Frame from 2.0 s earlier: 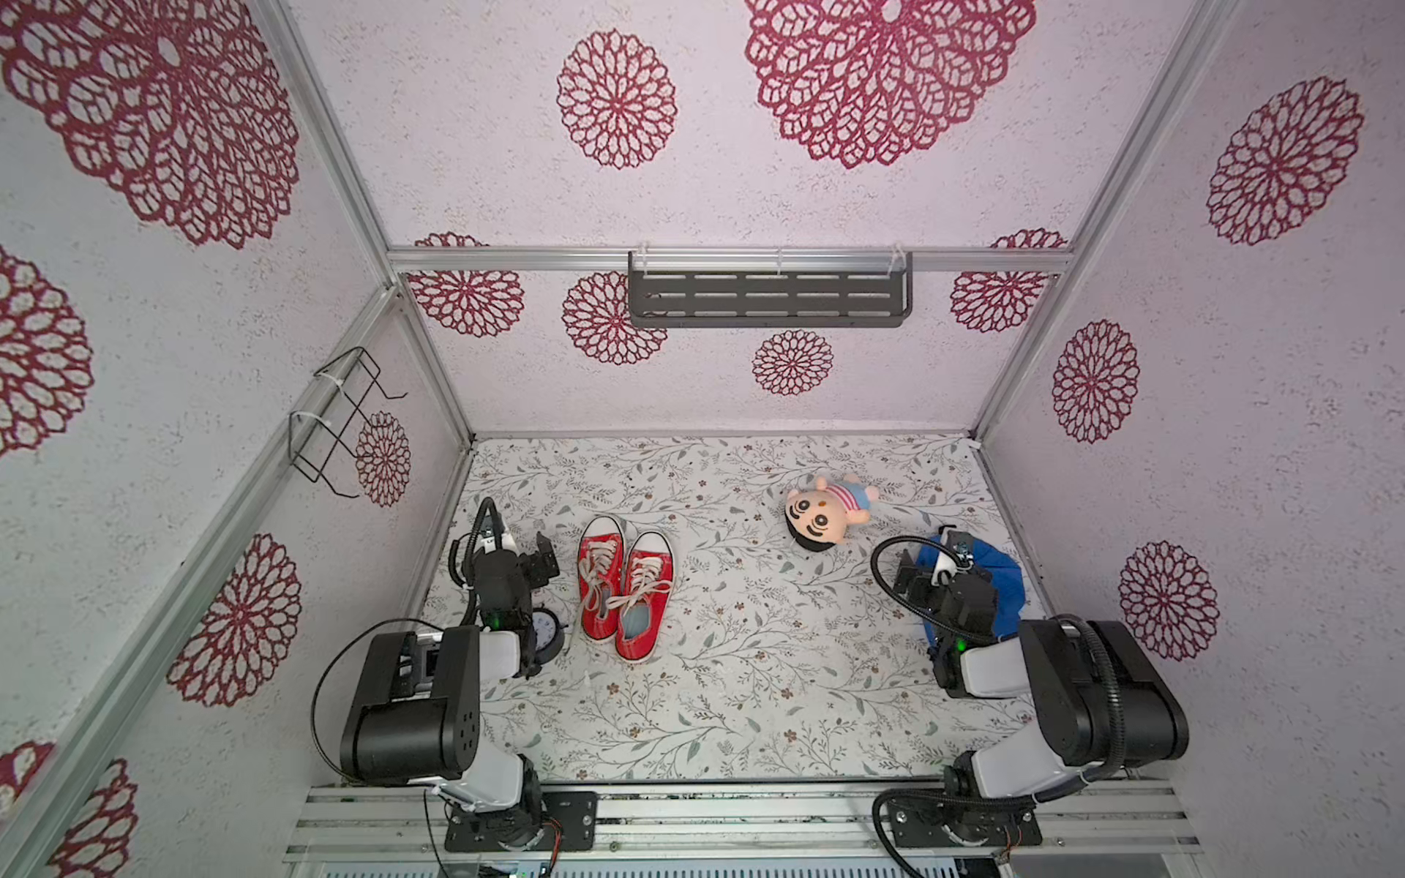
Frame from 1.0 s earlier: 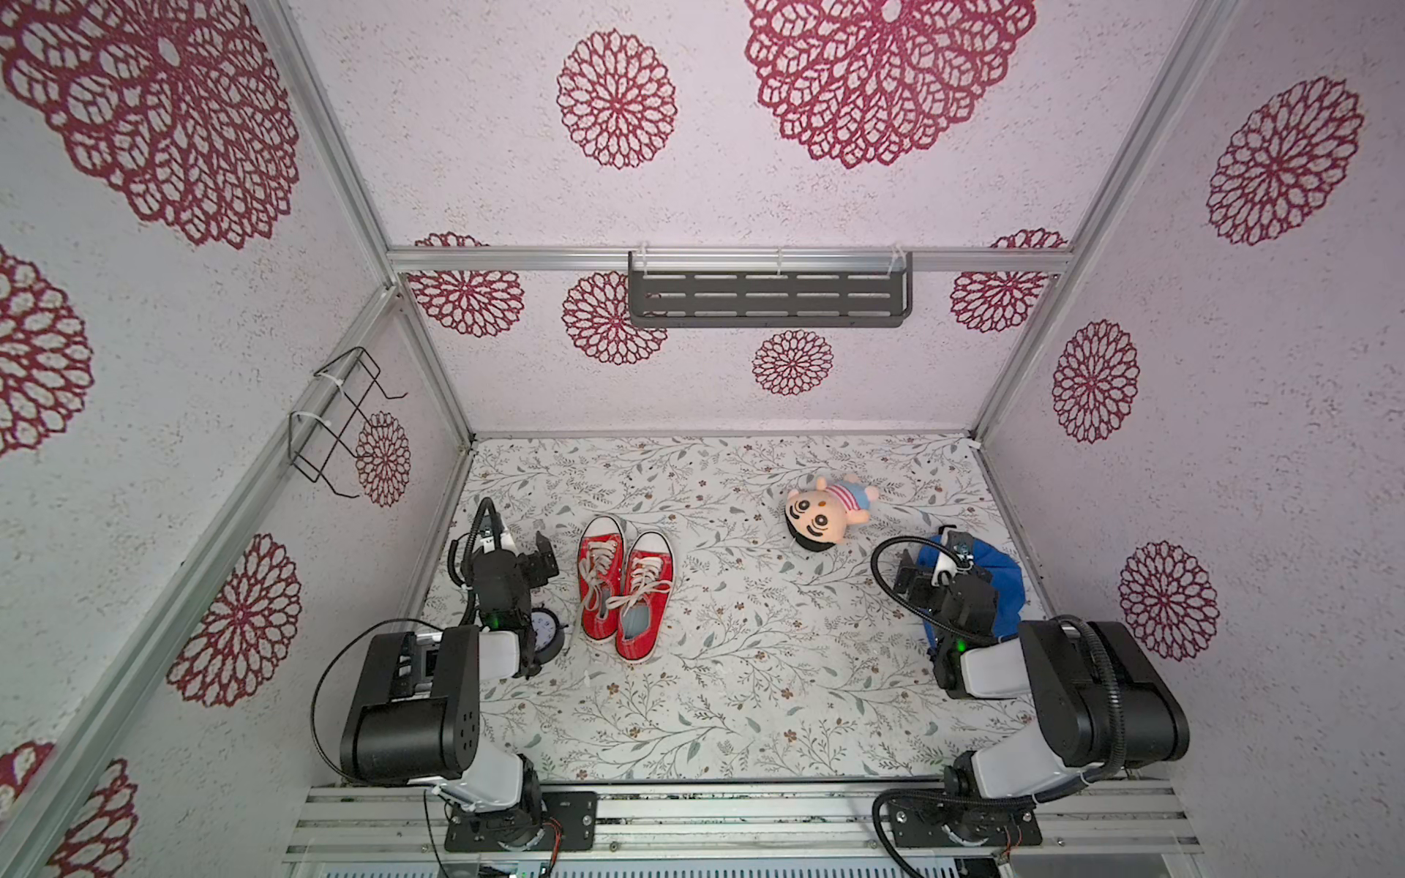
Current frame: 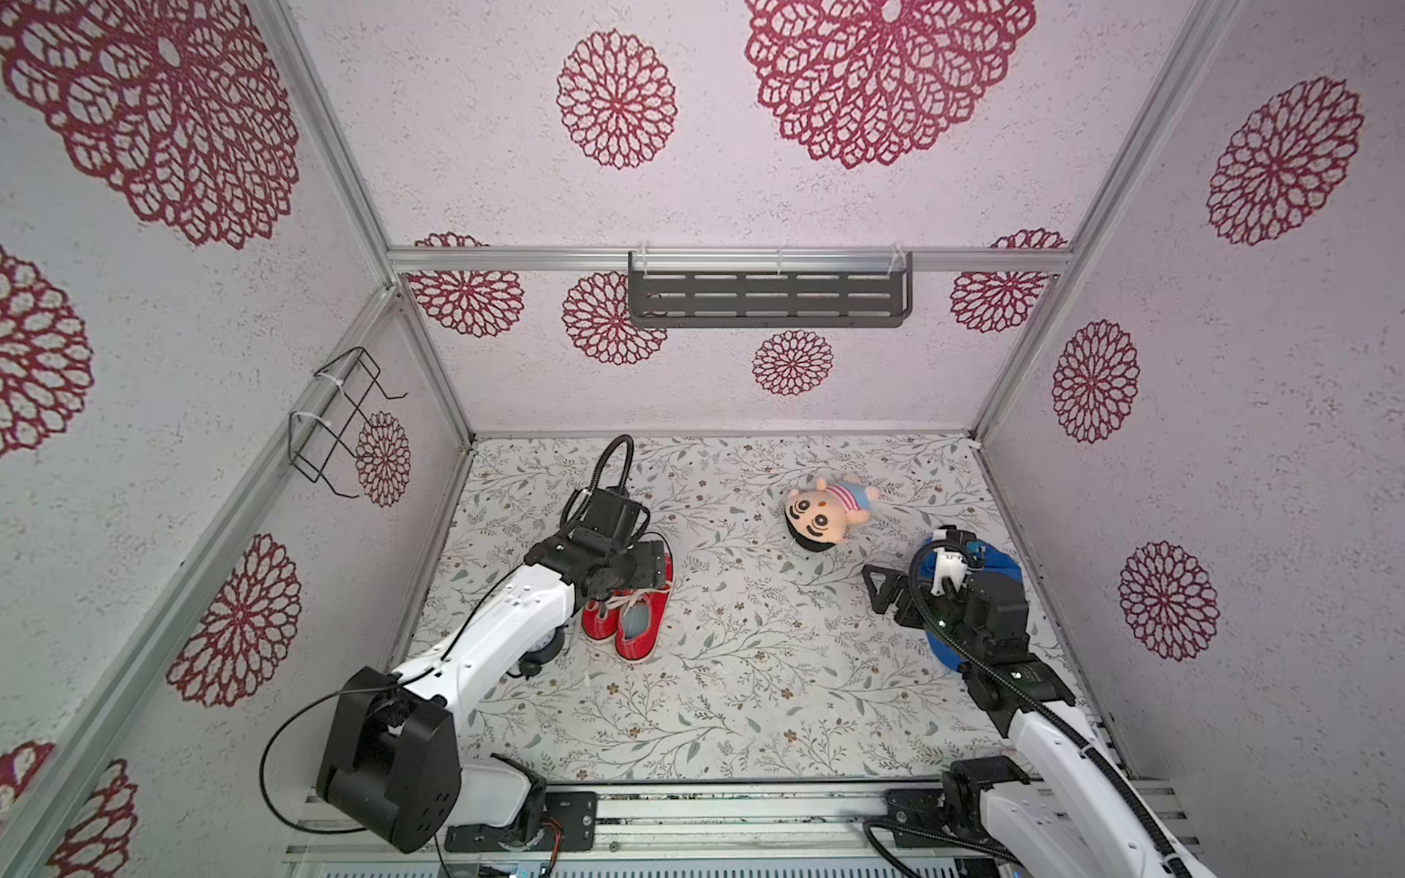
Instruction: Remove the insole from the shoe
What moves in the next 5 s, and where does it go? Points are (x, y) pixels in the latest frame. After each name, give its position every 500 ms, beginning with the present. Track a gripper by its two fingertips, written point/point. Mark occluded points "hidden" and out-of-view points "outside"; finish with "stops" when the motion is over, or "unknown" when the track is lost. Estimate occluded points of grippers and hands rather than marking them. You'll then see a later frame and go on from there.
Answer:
red sneaker with white laces: (643, 595) (643, 595) (650, 595) (688, 603) (757, 623) (771, 632) stops
robot's left gripper: (614, 566)/(660, 562) (627, 592)/(664, 592) (644, 596)/(648, 596) (686, 587)/(690, 587) (762, 628)/(766, 628) (758, 606)/(797, 602) (750, 601)/(782, 597) (768, 610)/(780, 609) (764, 591)/(766, 591) (750, 524)/(751, 523) (727, 560)/(738, 559)
robot's right gripper: (864, 569)/(907, 578) (857, 575)/(902, 586) (857, 576)/(903, 587) (862, 573)/(909, 585) (868, 579)/(916, 594) (868, 587)/(915, 601) (824, 625)/(864, 634) (792, 652)/(831, 658) (782, 661)/(823, 666) stops

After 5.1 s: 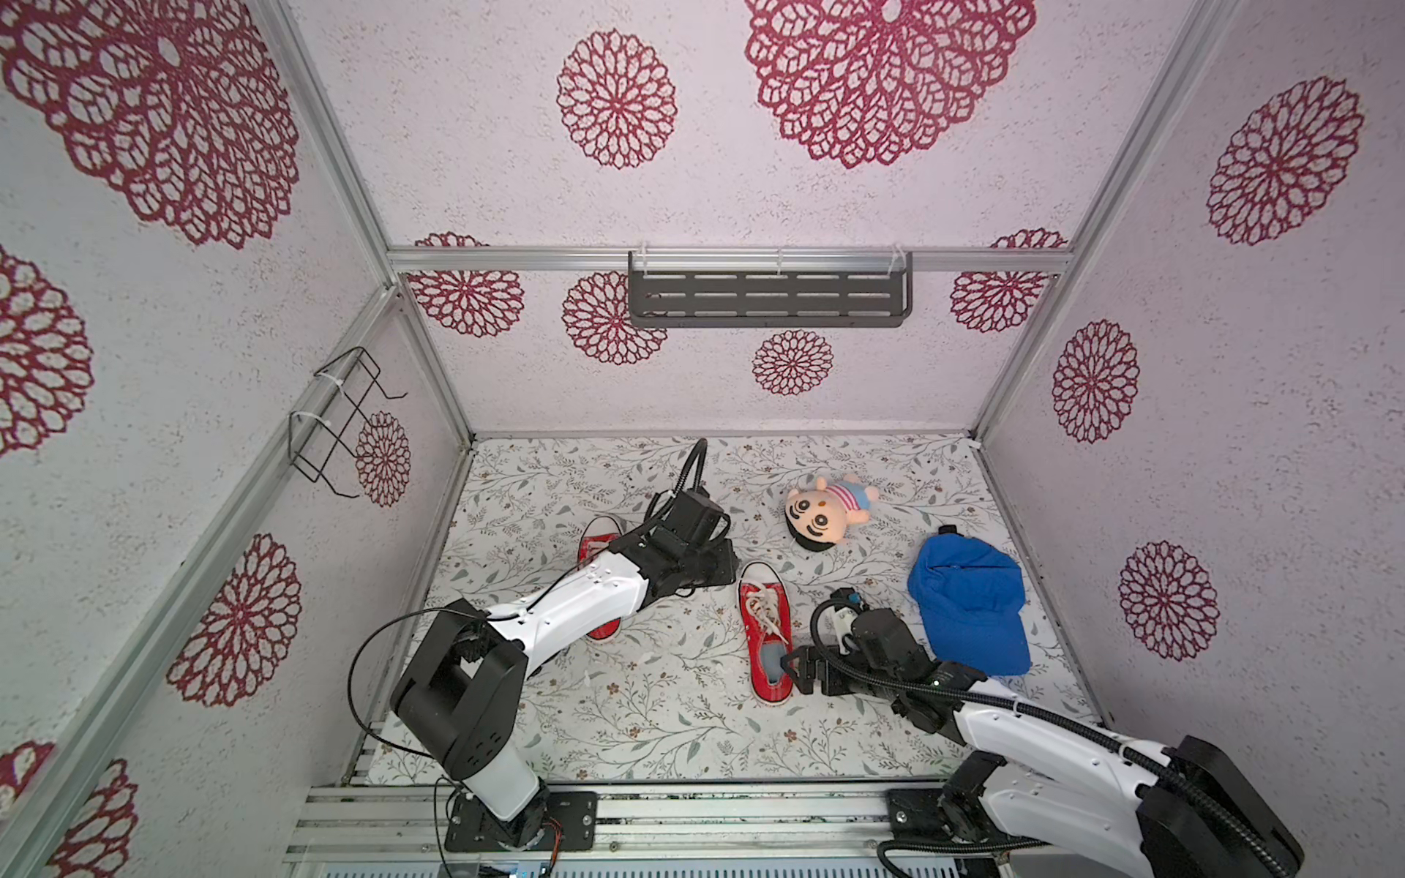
robot's left gripper: (718, 563)/(735, 561) (677, 586)/(710, 584) (704, 631)/(736, 630) (705, 633)/(738, 632) (702, 631)/(736, 630) (716, 642)/(749, 643) (736, 649)/(769, 651) (737, 641)/(766, 643) (738, 640)/(740, 640) stops
robot's right gripper: (781, 664)/(825, 661) (782, 651)/(821, 639) (777, 633)/(798, 626) (772, 637)/(785, 633) (777, 618)/(779, 618) (754, 574)/(773, 569) (784, 646)/(818, 635) (774, 647)/(804, 639) (799, 636)/(814, 635) (794, 641)/(823, 638) (776, 651)/(819, 623)

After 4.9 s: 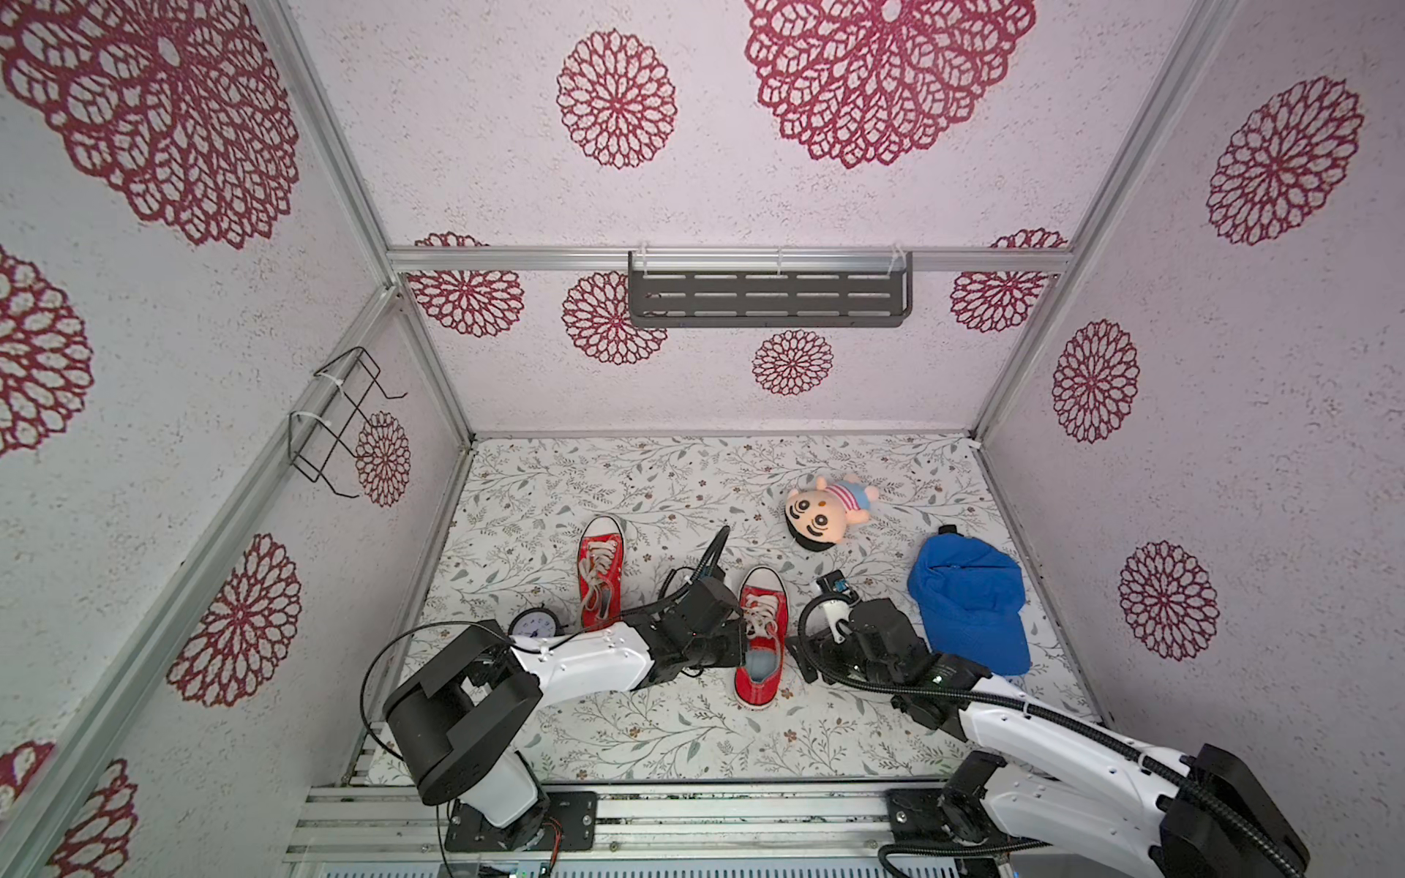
robot's right gripper: (785, 644)/(828, 621) (764, 641)/(804, 615) (783, 600)/(823, 586) (842, 574)/(888, 575) (780, 613)/(803, 611) (770, 614)/(782, 619) (771, 612)/(776, 615) (789, 588)/(795, 590) (765, 609)/(778, 617) (758, 604)/(769, 612) (745, 590)/(753, 599)

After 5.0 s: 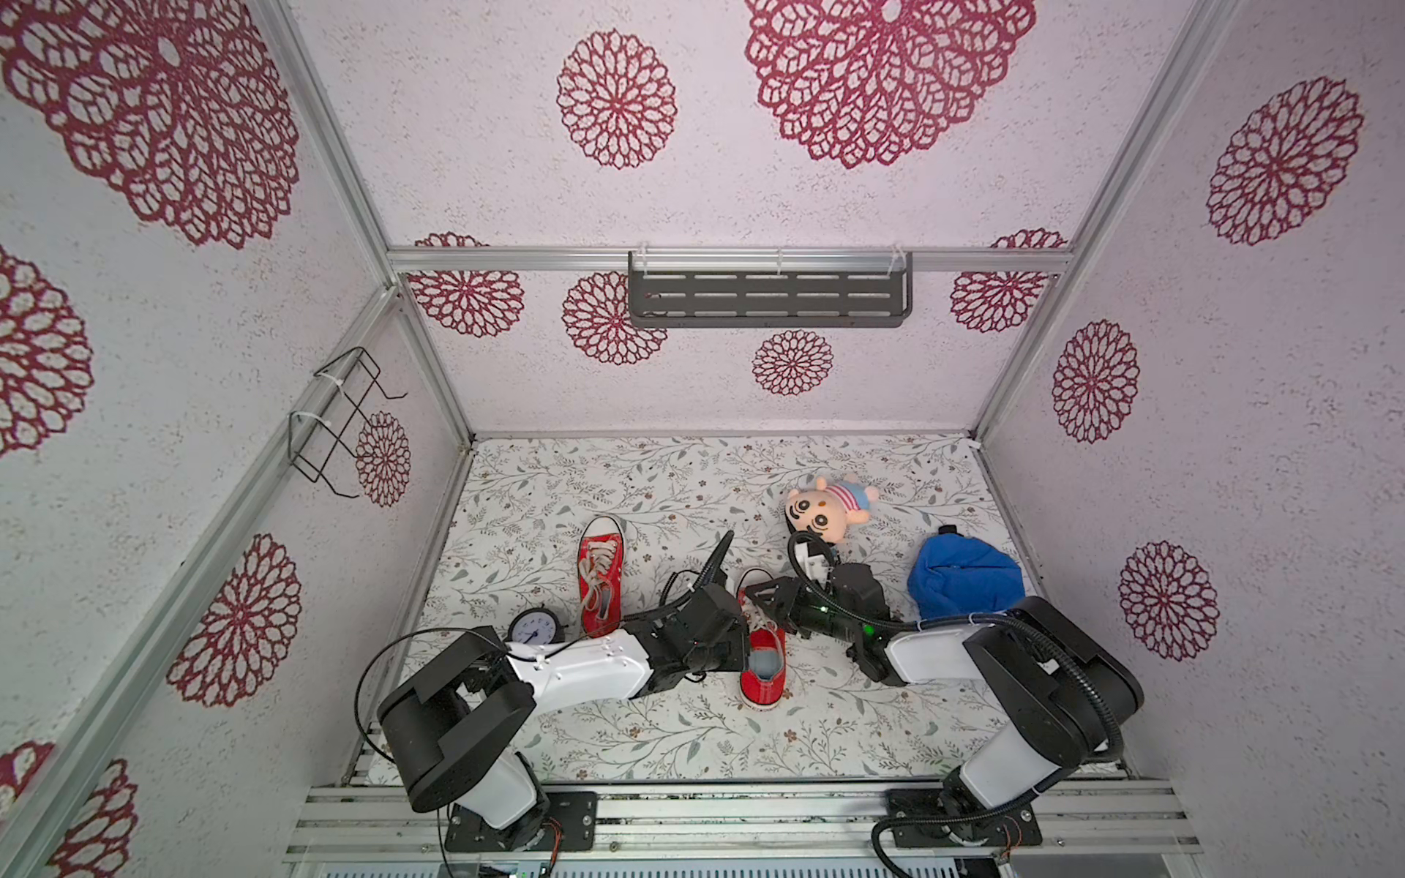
robot's left gripper: (746, 645)/(747, 645) (740, 650)/(742, 650) (726, 652)/(751, 652) (655, 619)/(679, 609) (646, 637)/(667, 626) (650, 638)/(672, 628) (705, 618)/(723, 615) (739, 624)/(750, 624) (750, 616)/(761, 616) (744, 619)/(746, 619) (734, 620)/(735, 620)
robot's right gripper: (745, 590)/(753, 599) (747, 522)/(752, 529) (774, 578)/(790, 579) (728, 611)/(745, 602) (726, 617)/(739, 608) (735, 600)/(737, 598) (751, 601)/(753, 599) (752, 597)/(754, 596) (752, 596)/(754, 595) (763, 596)/(765, 596) (774, 608)/(776, 608)

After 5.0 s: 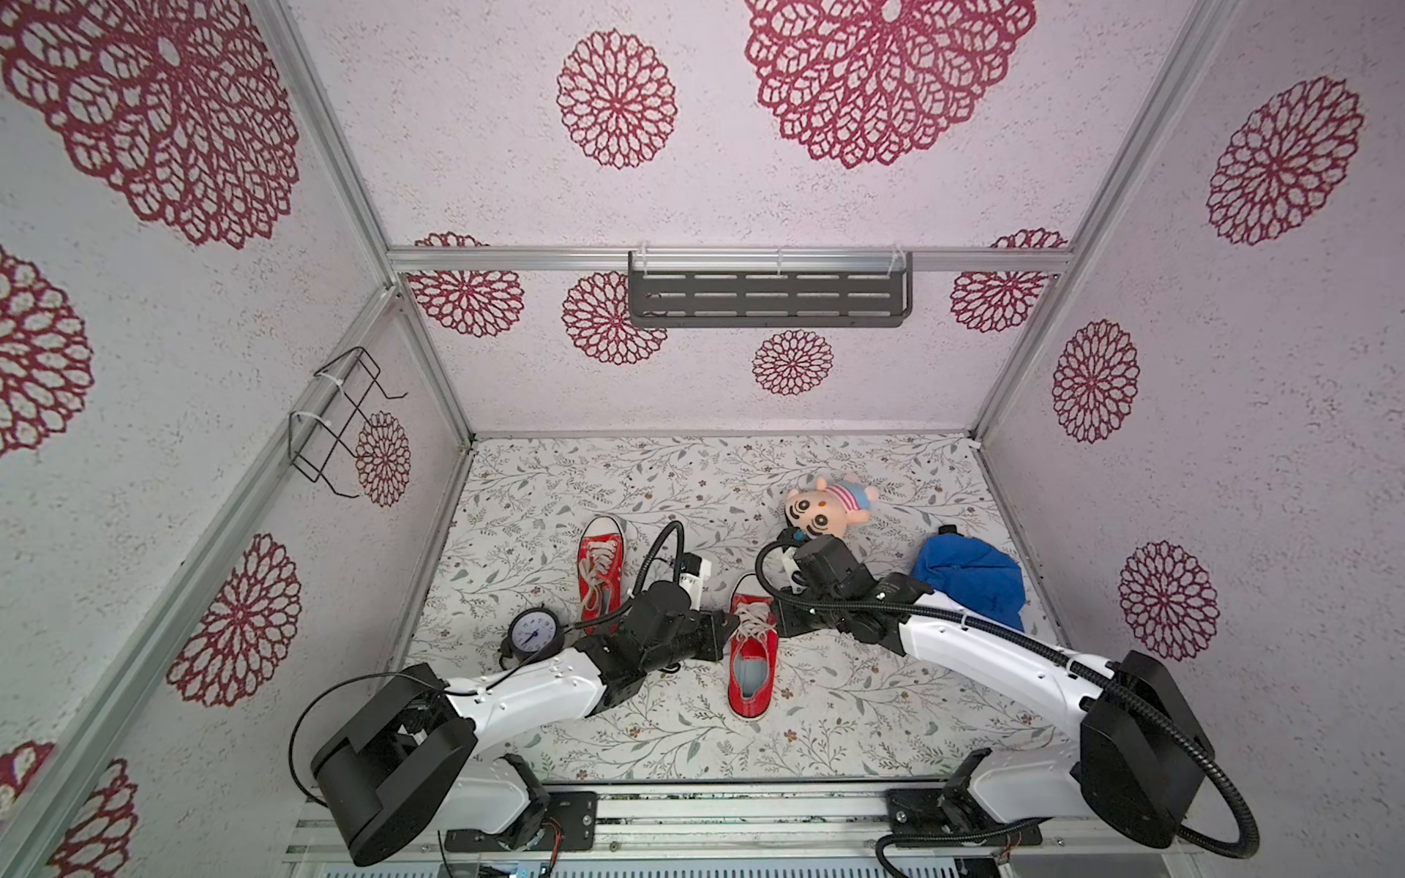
robot's left gripper: (734, 620)/(735, 620) (712, 625)/(732, 626) (730, 608)/(756, 610) (740, 609)/(763, 610) (751, 607)/(753, 607) (727, 607)/(728, 607) (700, 616)/(701, 616) (680, 622)/(705, 619) (708, 651)/(748, 654) (705, 676)/(739, 677) (694, 676)/(720, 671)
robot's right gripper: (774, 608)/(776, 608) (774, 620)/(777, 620) (770, 618)/(772, 617) (769, 619)/(771, 619) (774, 625)/(776, 625) (804, 636)/(806, 636) (820, 647)/(823, 647) (812, 631)/(836, 631) (766, 646)/(809, 641) (770, 672)/(803, 669) (787, 670)/(790, 670)

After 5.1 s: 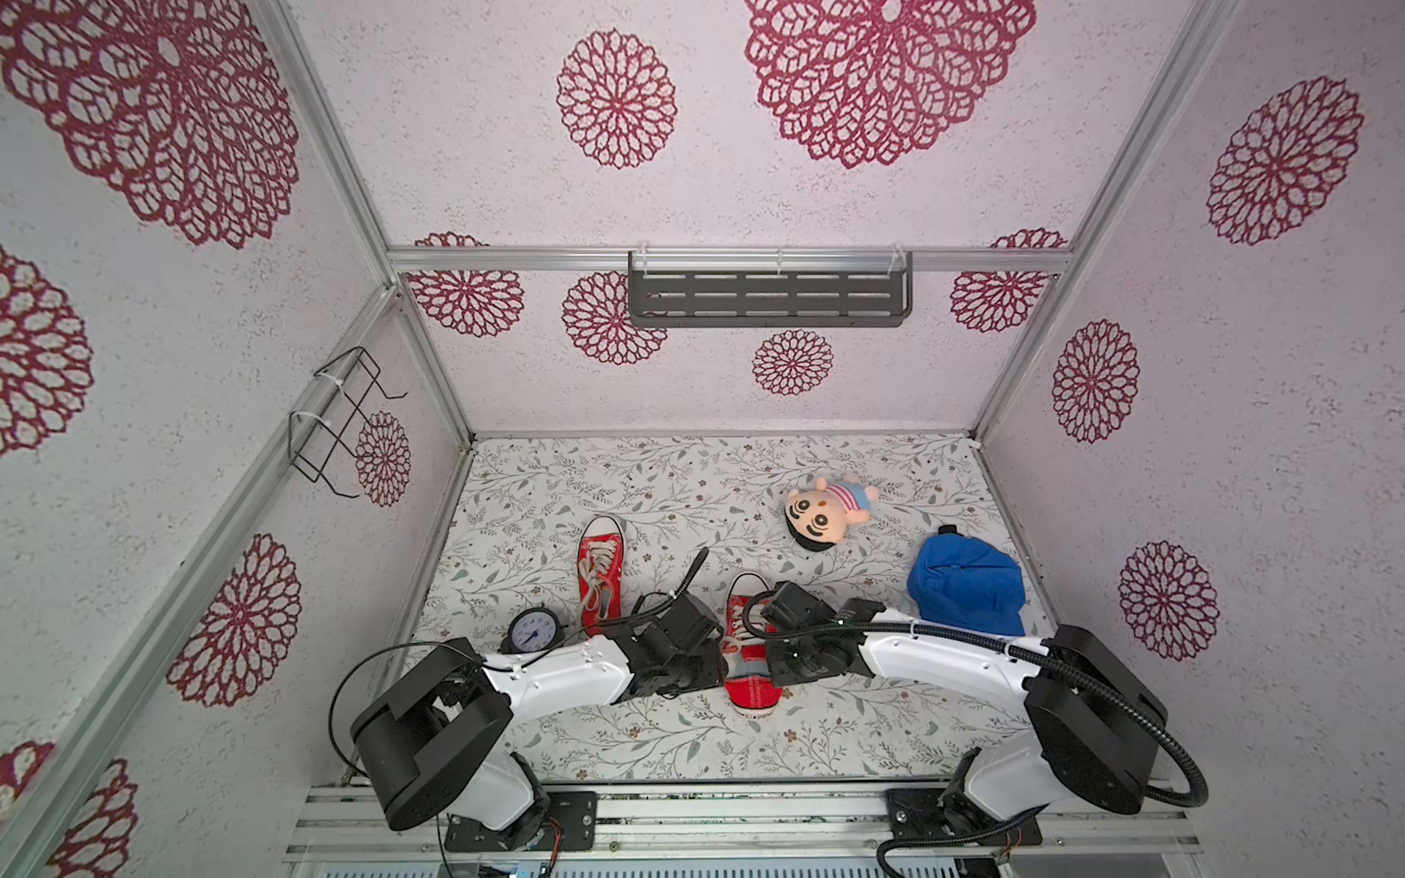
robot's left gripper: (694, 675)/(720, 669) (682, 658)/(725, 651) (691, 602)/(730, 588) (728, 589)/(747, 581) (732, 577)/(741, 576) (723, 551)/(734, 554) (724, 552)/(735, 556) (728, 552)/(739, 557) (730, 553)/(740, 558) (730, 553)/(741, 558) (737, 544)/(749, 551)
robot's right gripper: (785, 669)/(789, 668) (786, 662)/(789, 662) (788, 662)/(790, 662) (788, 663)/(790, 662) (783, 642)/(807, 639) (779, 666)/(782, 665) (755, 656)/(760, 655) (764, 653)/(774, 651) (765, 651)/(778, 650) (758, 654)/(769, 652) (769, 635)/(771, 634)

